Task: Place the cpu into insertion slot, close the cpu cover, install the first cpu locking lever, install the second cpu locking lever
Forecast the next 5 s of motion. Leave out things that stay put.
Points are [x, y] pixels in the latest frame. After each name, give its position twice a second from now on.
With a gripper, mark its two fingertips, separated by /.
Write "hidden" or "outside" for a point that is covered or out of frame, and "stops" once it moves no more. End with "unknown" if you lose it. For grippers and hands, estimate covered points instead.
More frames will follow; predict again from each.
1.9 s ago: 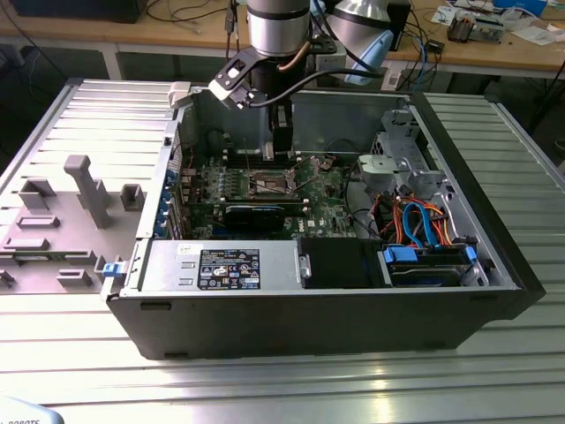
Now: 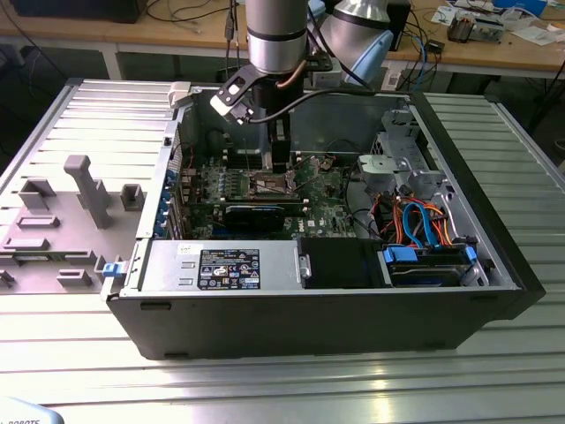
silver CPU chip: [277, 162] [277, 164] [277, 165] [276, 167] [276, 170] [275, 172] stops
gripper: [279, 172]/[277, 155] [279, 172]/[277, 155] [279, 172]/[277, 155] [279, 175]/[277, 157] [278, 179]/[276, 162] [277, 182]/[277, 165] [277, 182]/[276, 165] stops

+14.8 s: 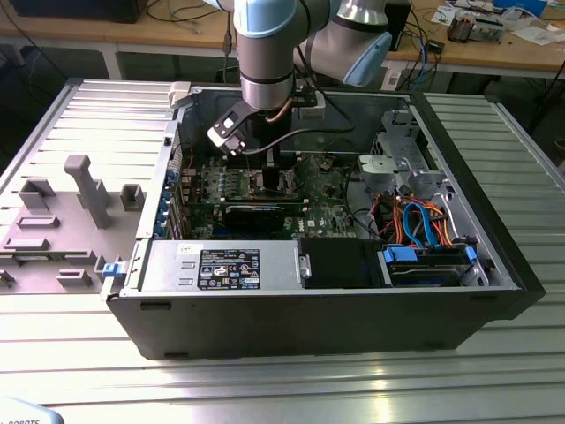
gripper: [271, 192]/[270, 173] [271, 189]/[270, 170] [270, 184]/[269, 171] [269, 178]/[269, 174] [269, 176]/[269, 176] stops

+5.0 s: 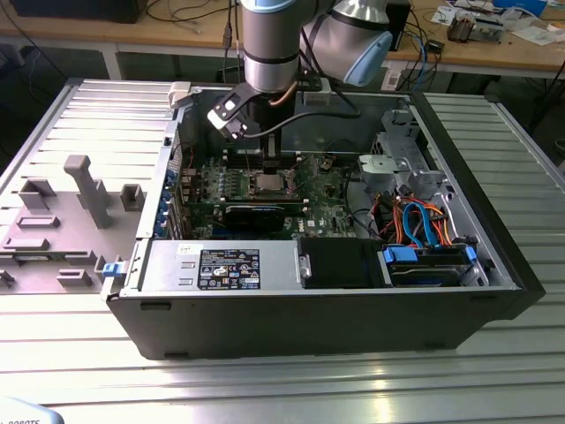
gripper: [270, 173]/[270, 173] [270, 172]/[270, 172] [270, 172]/[270, 172] [270, 172]/[270, 172] [270, 171]/[270, 170] [270, 168]/[270, 168] [270, 162]/[270, 162] [272, 153]/[272, 153] [274, 153]/[274, 153] [280, 154]/[280, 153] [282, 154]/[282, 153]

